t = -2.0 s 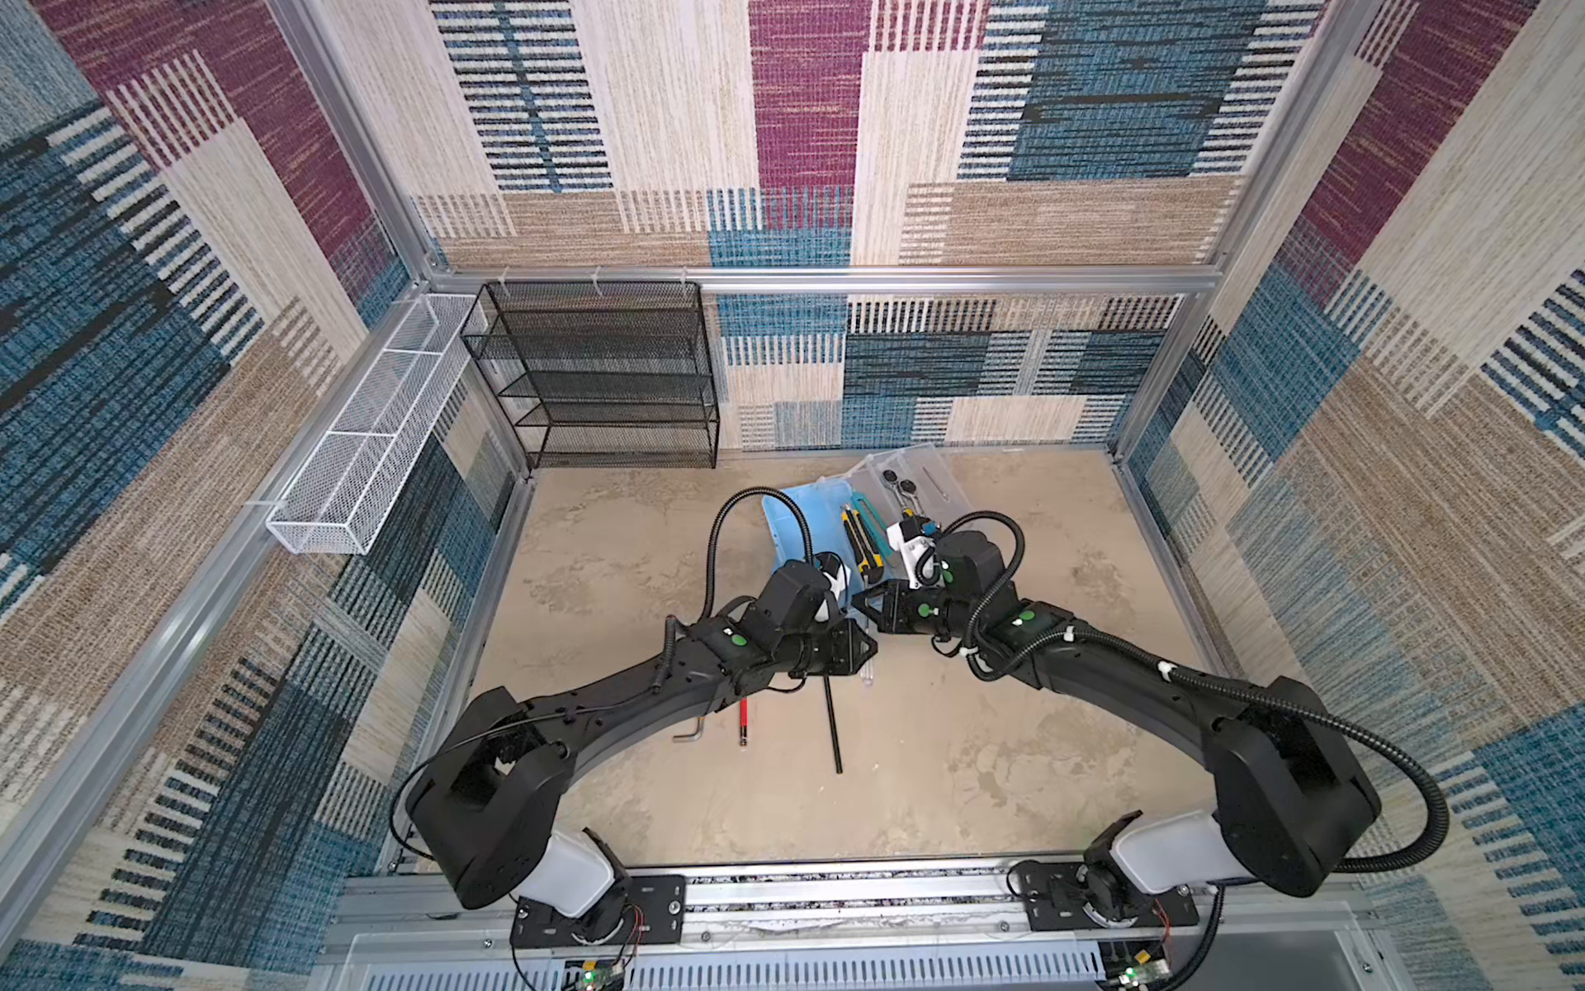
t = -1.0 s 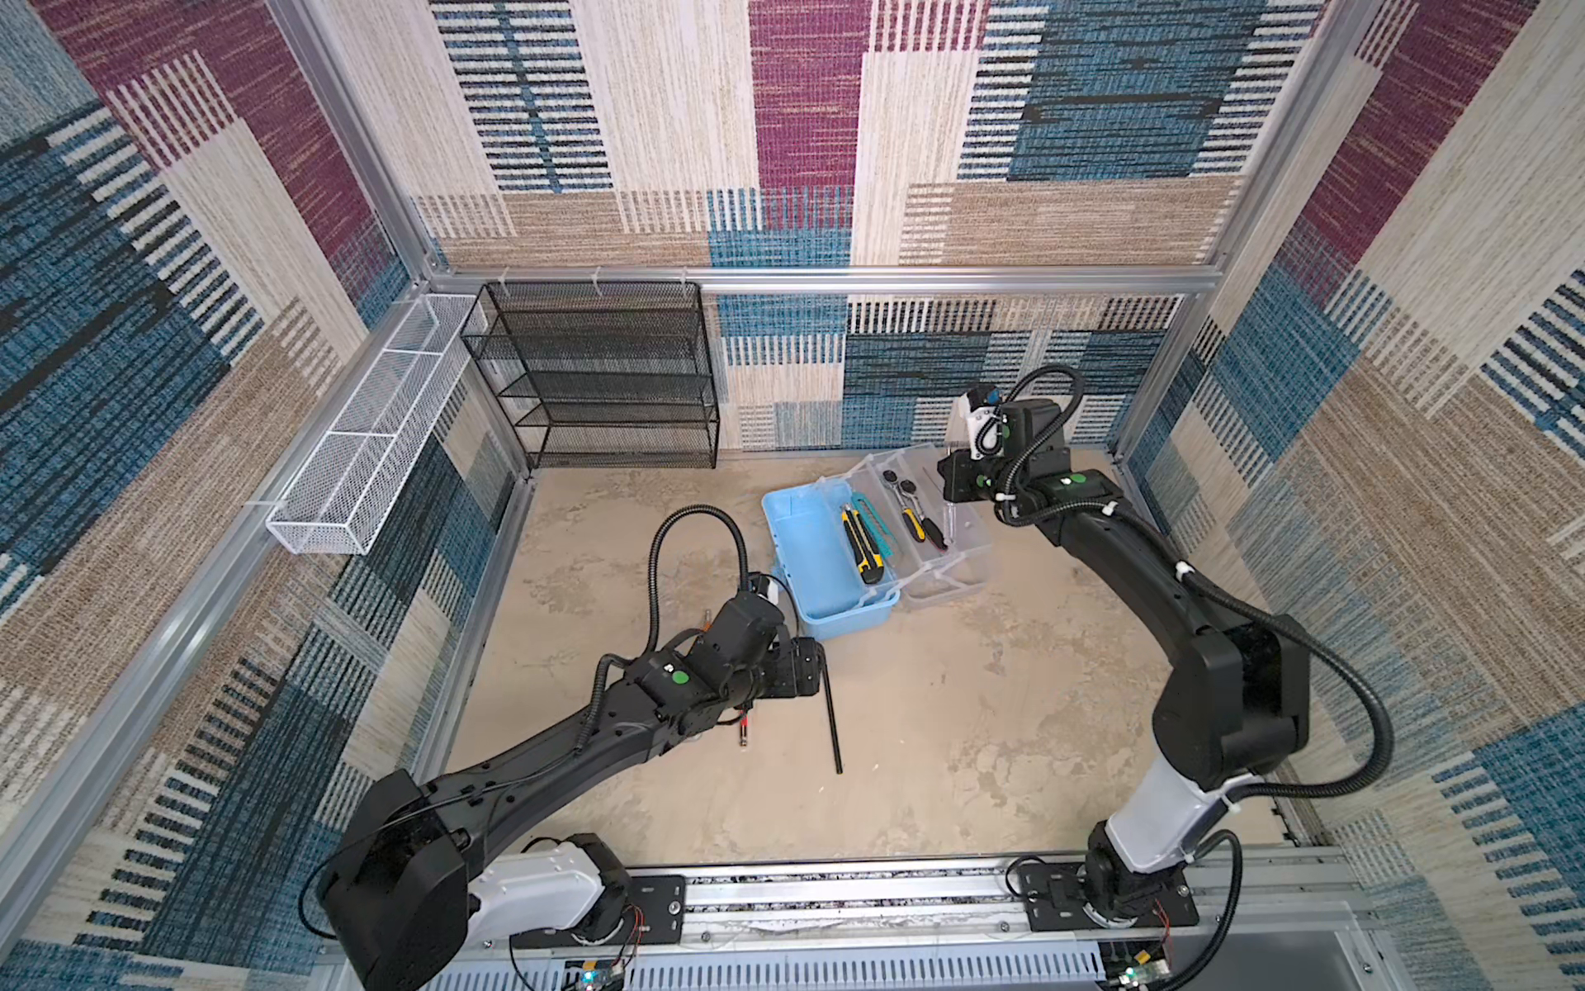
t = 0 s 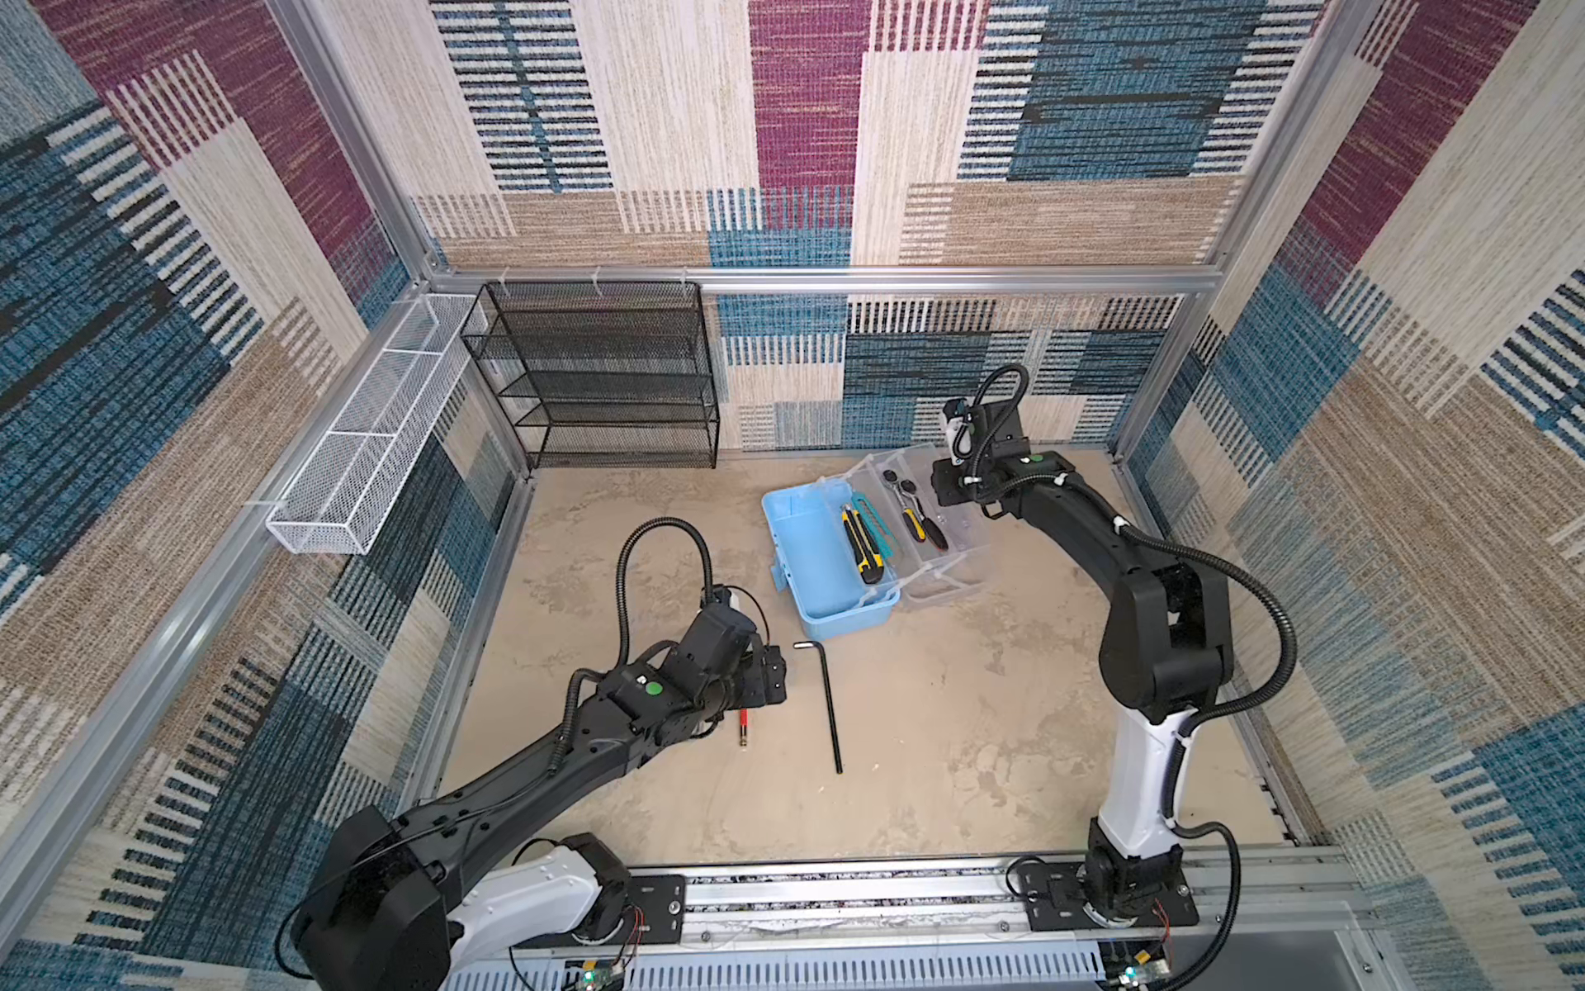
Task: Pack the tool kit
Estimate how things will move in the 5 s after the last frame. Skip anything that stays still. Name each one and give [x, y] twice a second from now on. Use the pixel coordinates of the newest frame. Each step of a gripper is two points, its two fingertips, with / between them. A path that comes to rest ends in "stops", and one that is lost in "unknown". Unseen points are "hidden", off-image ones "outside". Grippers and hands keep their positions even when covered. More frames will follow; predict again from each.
black hex key: [827, 701] [827, 701] [827, 701] [827, 701] [829, 701] [835, 701] [842, 706] [849, 712] [847, 706] [842, 706] [835, 637]
robot's left gripper: [724, 673]/[782, 666] [706, 683]/[758, 672] stops
robot's right gripper: [933, 479]/[954, 475] [924, 497]/[957, 493] [849, 639]/[881, 633] [825, 700]/[852, 695] [820, 694]/[843, 690] [831, 693]/[842, 690] [840, 697]/[845, 695] [844, 707]/[848, 705] [843, 697]/[847, 696] [837, 699]/[841, 697] [828, 628]/[832, 627]

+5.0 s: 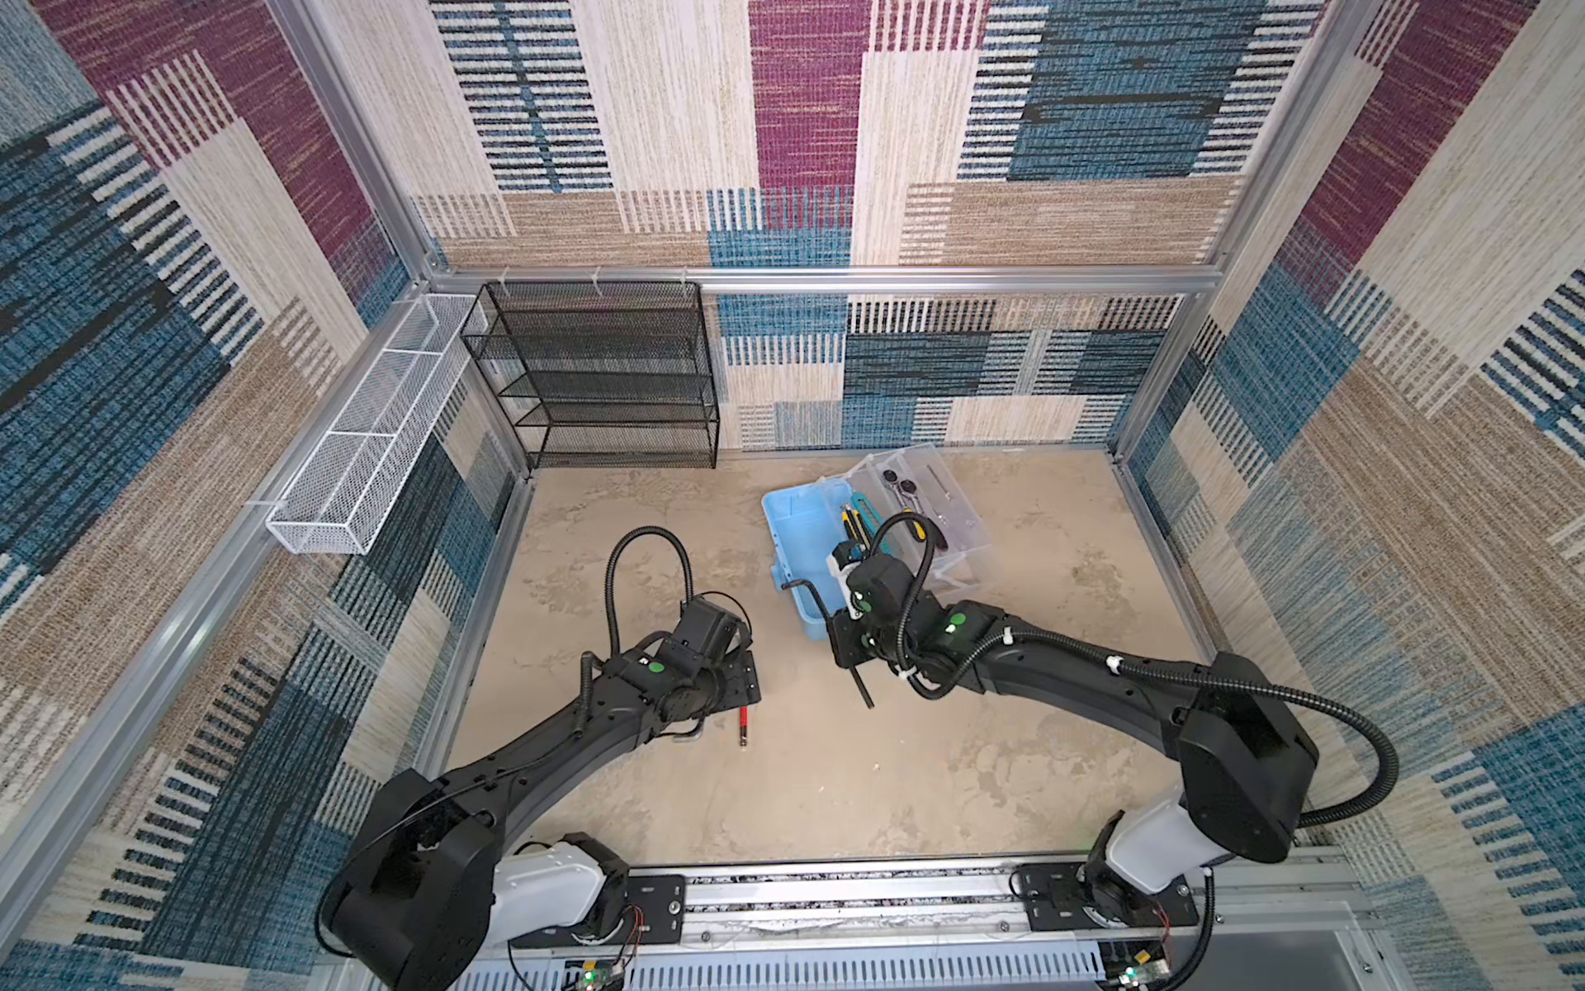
black hex key: [835, 637] [825, 550] [818, 541] [820, 557] [817, 570] stops
red hex key: [743, 696] [743, 696] [743, 696] [743, 696] [743, 696] [743, 696] [742, 696] [741, 696] [745, 688] [760, 656] [788, 613]
robot's left gripper: [705, 691]/[753, 679] [716, 684]/[758, 675] [726, 684]/[764, 677] [736, 684]/[771, 678] [744, 682]/[770, 679] [734, 684]/[758, 682] [737, 692]/[749, 691] [741, 692]/[747, 692] [746, 683]/[752, 683] [752, 654]/[758, 653] [801, 590]/[806, 589]
robot's right gripper: [828, 628]/[832, 626] [821, 541]/[825, 540] [812, 527]/[816, 526] [817, 545]/[822, 544] [809, 535]/[827, 531] [811, 521]/[831, 518] [848, 514]/[874, 509] [911, 512]/[952, 511] [939, 518]/[983, 520] [953, 522]/[997, 526] [968, 537]/[1014, 543]

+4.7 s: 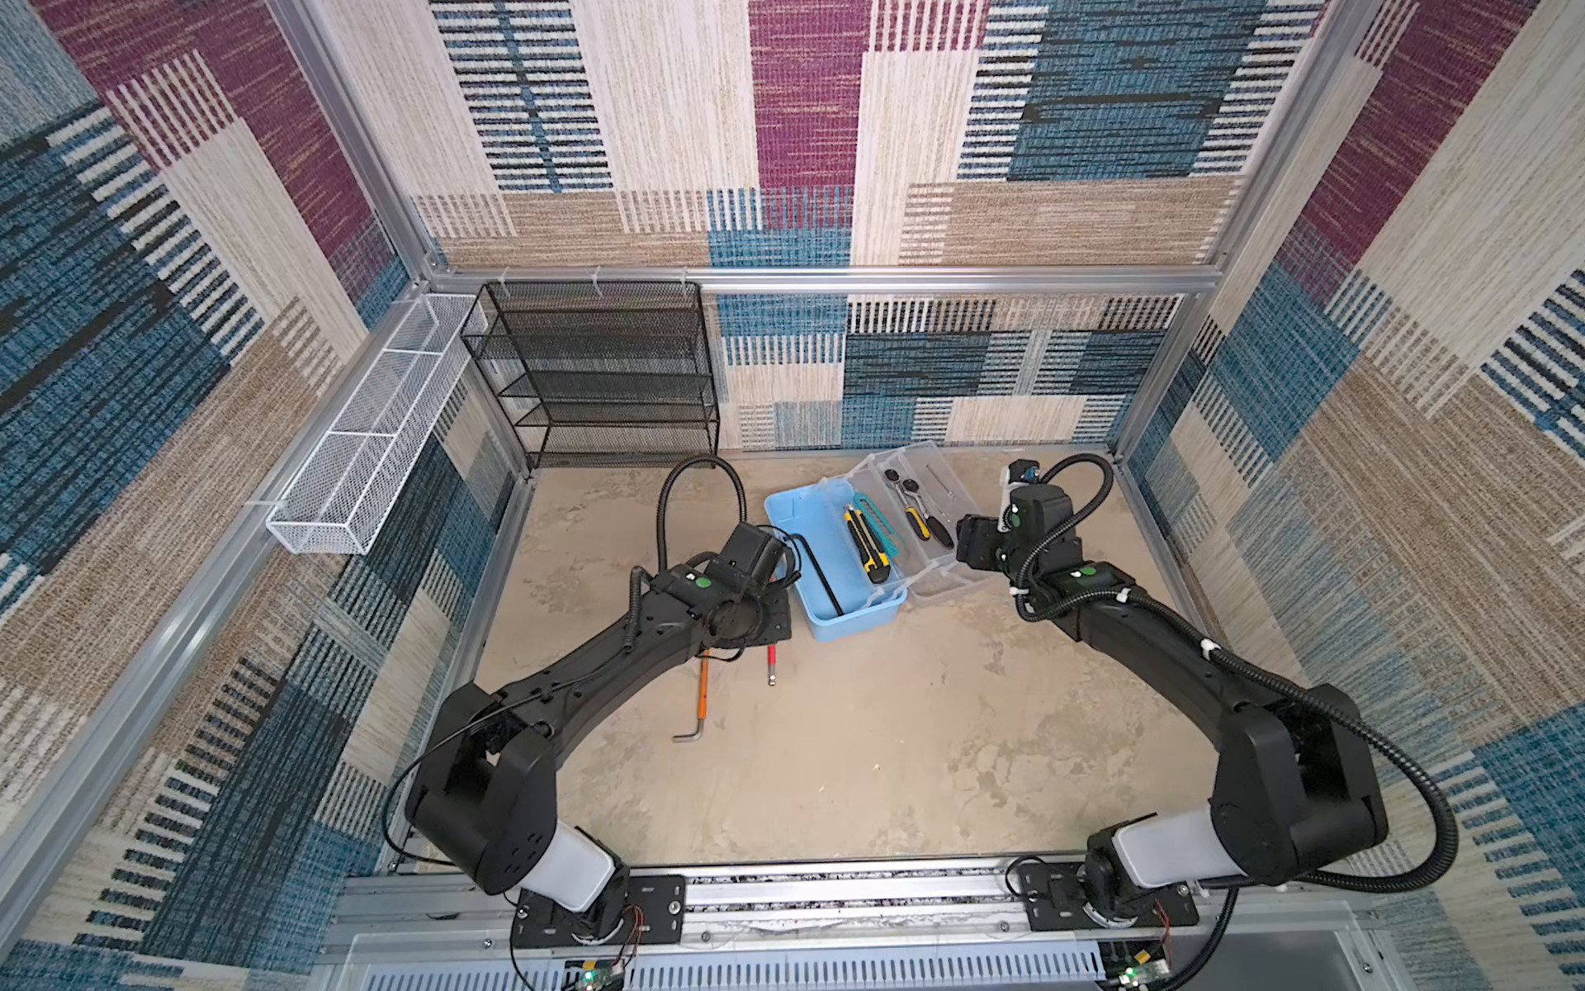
red hex key: [768, 637] [802, 597] [823, 573] [824, 574] [837, 575] stops
orange hex key: [701, 679] [701, 679] [701, 679] [701, 679] [701, 679] [701, 679] [701, 679] [701, 679] [716, 668] [750, 615] [794, 559]
robot's left gripper: [768, 625]/[774, 624] [815, 578]/[820, 576] [825, 566]/[830, 564] [823, 573]/[837, 569] [815, 569]/[846, 559] [740, 600]/[795, 588] [687, 669]/[725, 658] [697, 679]/[713, 674] [708, 672]/[713, 671] [746, 594]/[751, 592] [801, 544]/[805, 542]
robot's right gripper: [960, 525]/[1005, 530] [973, 543]/[1019, 549] [976, 547]/[1023, 554] [979, 547]/[1026, 555] [992, 546]/[1041, 555] [995, 546]/[1045, 556] [997, 545]/[1046, 555] [999, 540]/[1048, 550] [1001, 542]/[1050, 552] [998, 536]/[1049, 547] [986, 528]/[1037, 538]

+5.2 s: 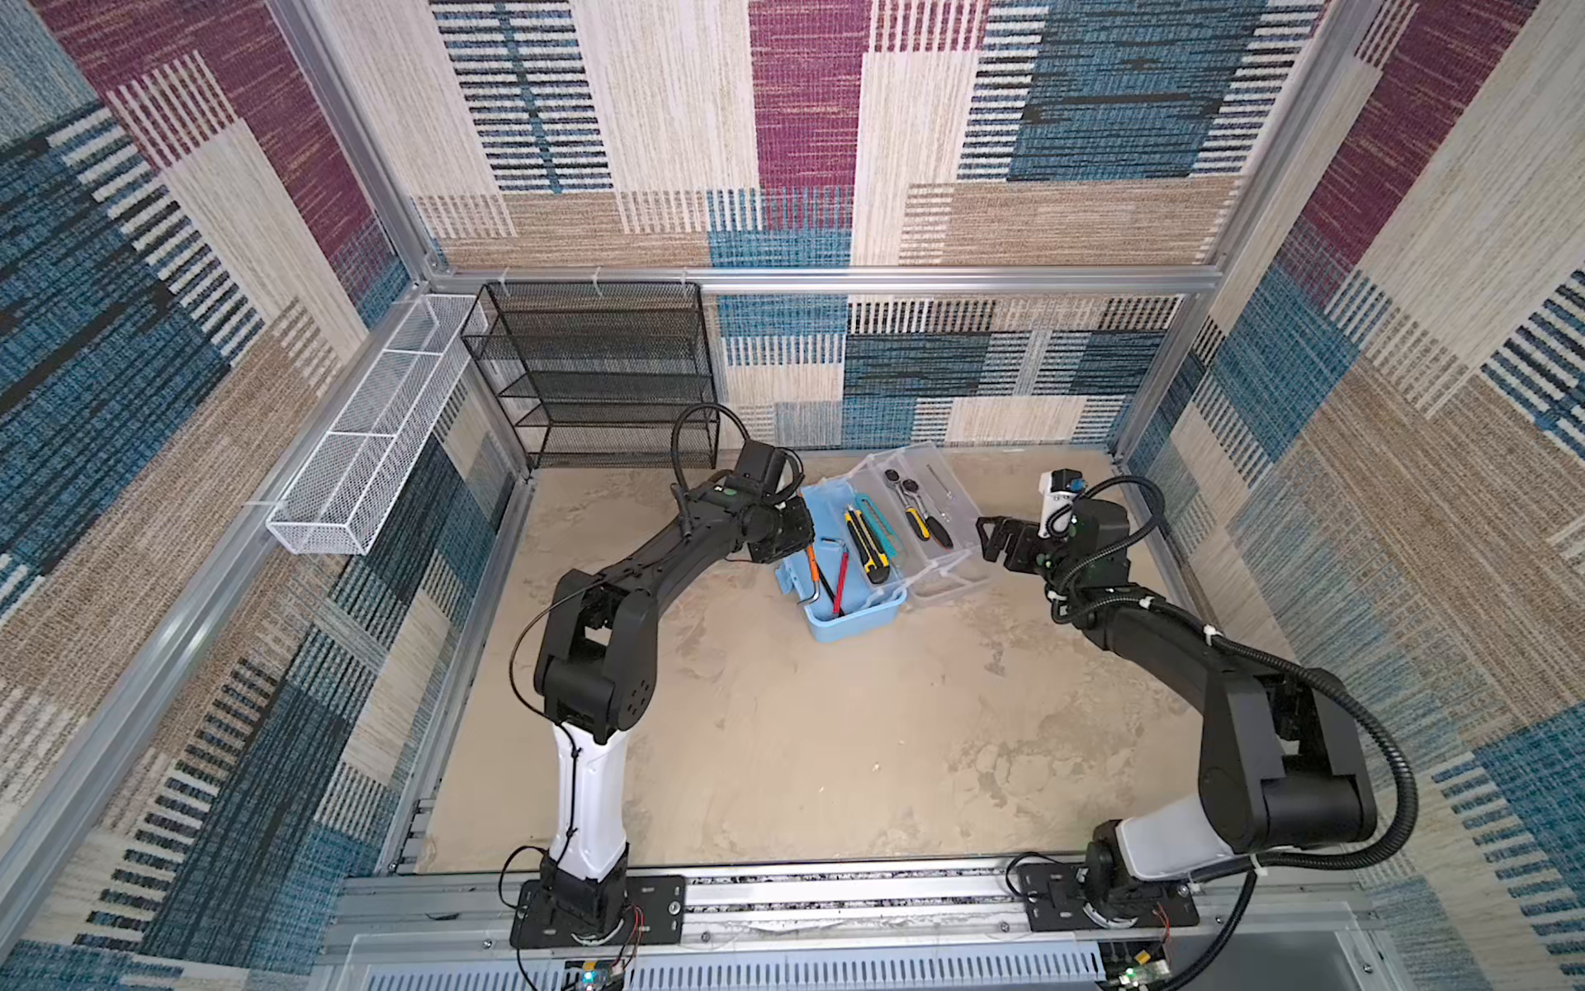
small clear screwdriver: [944, 508] [944, 508] [944, 508] [944, 508] [944, 508] [942, 508] [936, 508] [925, 506] [904, 505] [885, 506] [874, 509]
robot's left gripper: [807, 541]/[812, 539] [818, 549]/[822, 546] [824, 552]/[828, 549] [815, 567]/[827, 558] [805, 556]/[833, 538] [779, 584]/[810, 569] [793, 601]/[820, 588] [793, 606]/[820, 594] [794, 606]/[820, 594] [793, 607]/[819, 595] [771, 595]/[798, 581]
robot's right gripper: [980, 521]/[1029, 529] [970, 511]/[1017, 517] [961, 510]/[1004, 516] [954, 510]/[993, 515] [946, 510]/[979, 513] [945, 509]/[974, 510] [941, 509]/[969, 509] [924, 508]/[953, 508] [906, 513]/[936, 512] [881, 516]/[914, 513] [867, 521]/[905, 517]

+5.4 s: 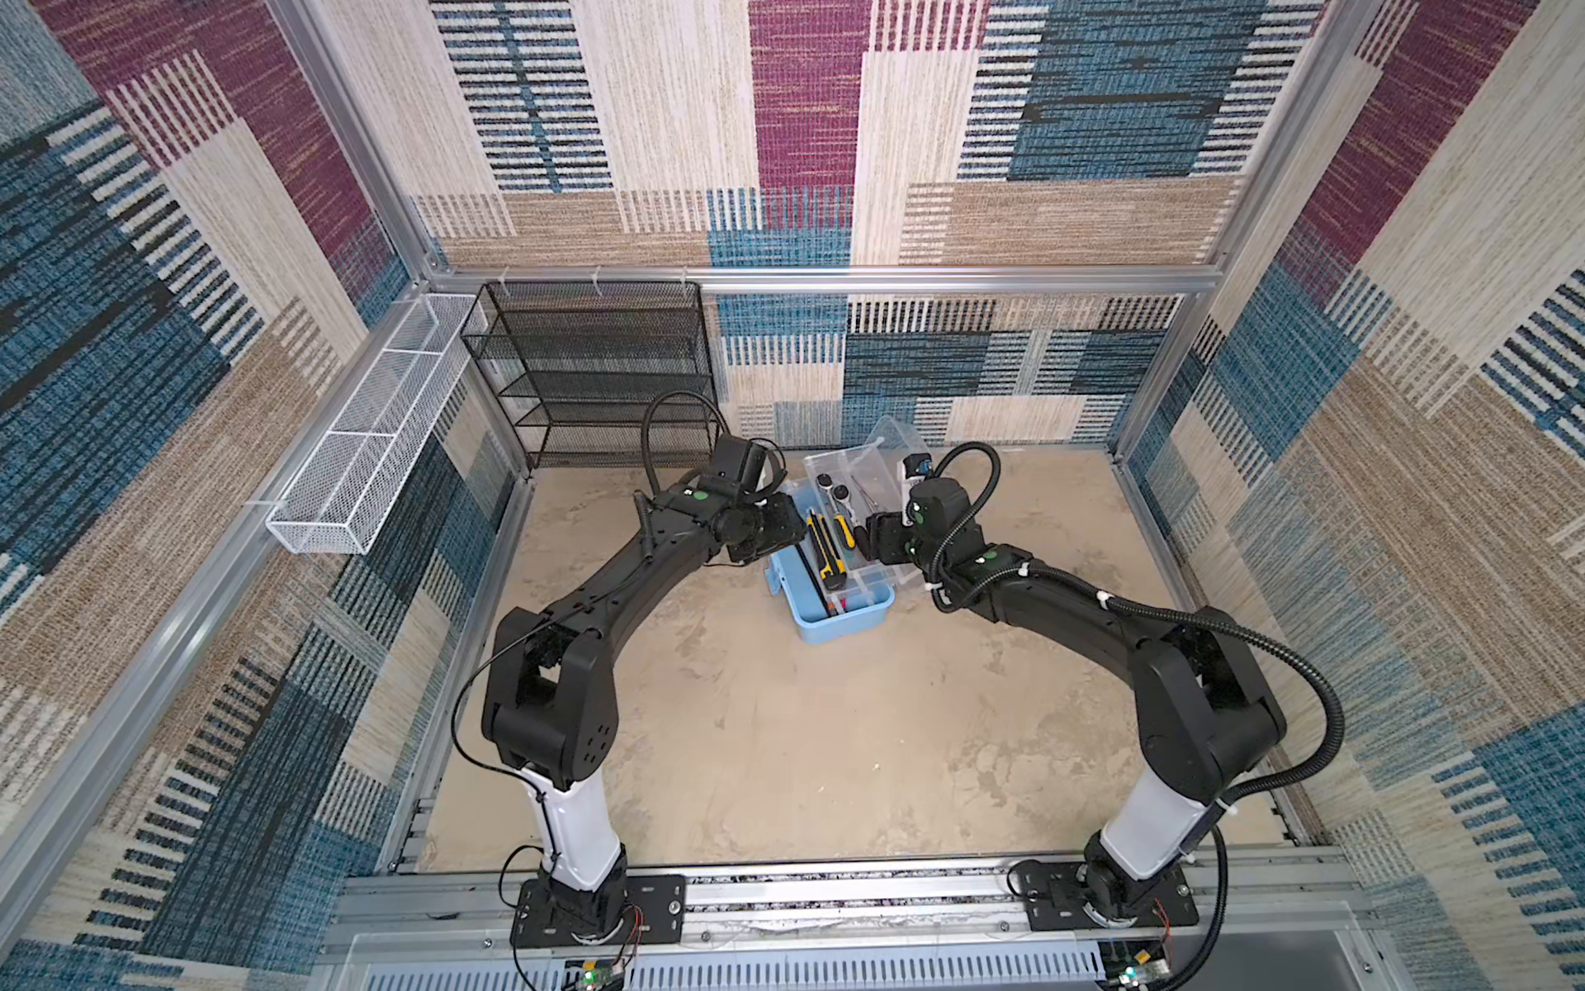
small clear screwdriver: [864, 510] [863, 510] [862, 510] [862, 510] [862, 510] [869, 510] [881, 509] [891, 508] [902, 505] stops
robot's left gripper: [778, 541]/[807, 529] [797, 522]/[824, 511] [811, 522]/[831, 514] [816, 523]/[832, 517] [815, 523]/[833, 516] [821, 527]/[842, 518] [816, 529]/[841, 519] [800, 569]/[825, 558] [802, 568]/[826, 557] [804, 564]/[829, 553] [813, 537]/[838, 526]
robot's right gripper: [866, 522]/[905, 519] [864, 523]/[903, 519] [863, 523]/[904, 520] [861, 521]/[905, 518] [862, 520]/[909, 517] [866, 514]/[917, 513] [884, 514]/[935, 513] [891, 514]/[938, 514] stops

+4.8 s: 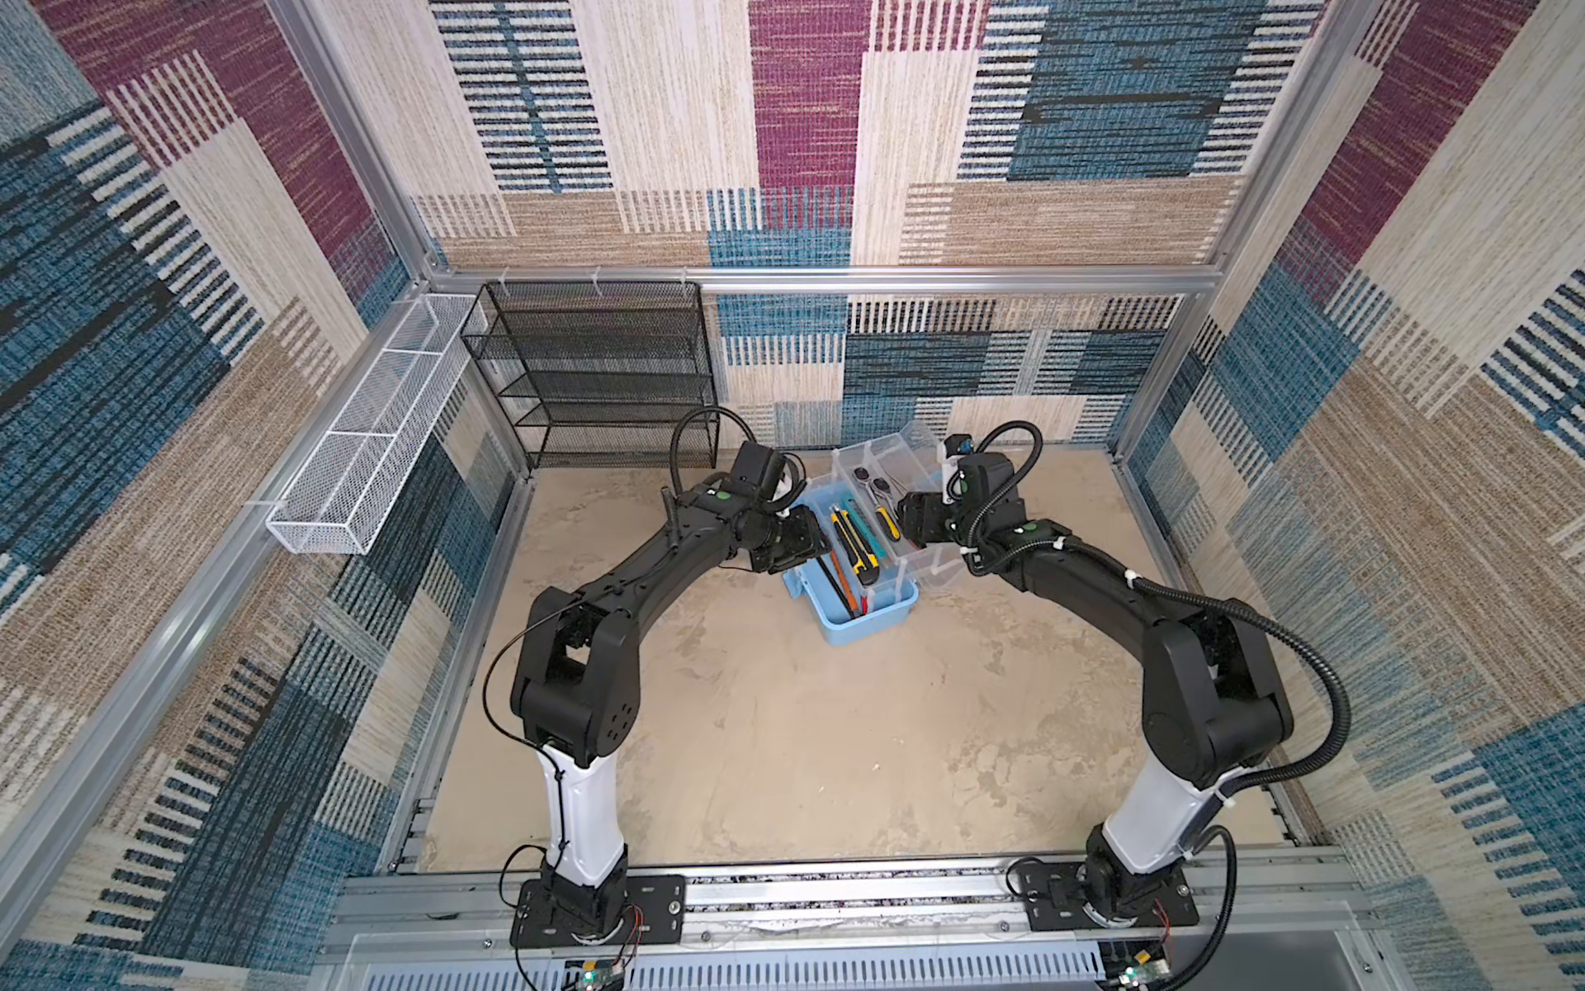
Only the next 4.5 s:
robot's left gripper: [807, 558]/[831, 547] [835, 514]/[860, 505] [845, 519]/[868, 510] [846, 516]/[869, 507] [844, 510]/[867, 502] [847, 521]/[869, 512] [840, 533]/[861, 526] [828, 546]/[849, 539] [832, 547]/[848, 543] [842, 543]/[853, 540]

